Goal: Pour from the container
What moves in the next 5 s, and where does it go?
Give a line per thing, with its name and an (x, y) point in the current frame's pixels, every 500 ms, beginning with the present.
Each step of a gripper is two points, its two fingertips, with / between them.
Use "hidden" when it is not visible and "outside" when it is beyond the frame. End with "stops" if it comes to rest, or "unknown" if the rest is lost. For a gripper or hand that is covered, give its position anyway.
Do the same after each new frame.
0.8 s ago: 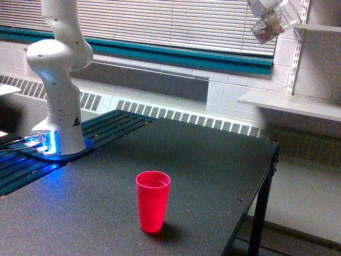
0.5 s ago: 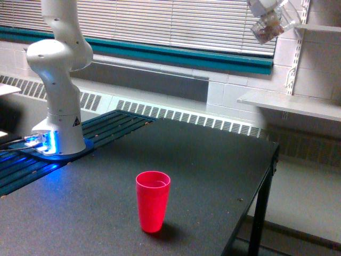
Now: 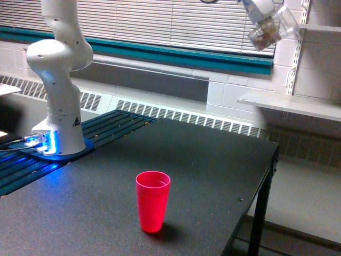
clear plastic container: (273, 28) (259, 54) (229, 87) (193, 109) (161, 128) (134, 142) (126, 145) (124, 145) (128, 143) (130, 141) (125, 147)
wrapped candies: (266, 38) (251, 66) (221, 99) (184, 119) (150, 137) (123, 150) (115, 151) (114, 151) (118, 148) (121, 146) (118, 153)
gripper: (272, 31)/(271, 31) (257, 59)/(257, 59) (229, 89)/(229, 90) (193, 112)/(194, 112) (158, 131)/(159, 132) (131, 148)/(132, 148) (124, 147)/(126, 147) (124, 148)/(125, 149) (127, 144)/(128, 145) (131, 138)/(132, 139) (124, 149)/(125, 150)

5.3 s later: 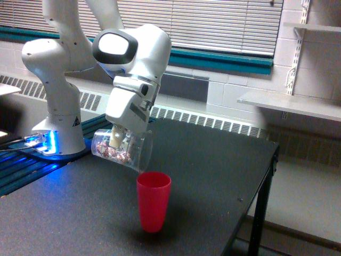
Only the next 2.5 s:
clear plastic container: (123, 148) (122, 147) (125, 147) (127, 148) (130, 148) (131, 146)
wrapped candies: (113, 153) (112, 151) (126, 159) (139, 168) (150, 174) hidden
gripper: (122, 148)/(123, 149) (121, 147)/(122, 147) (127, 150)/(128, 151) (131, 148)/(132, 148) stops

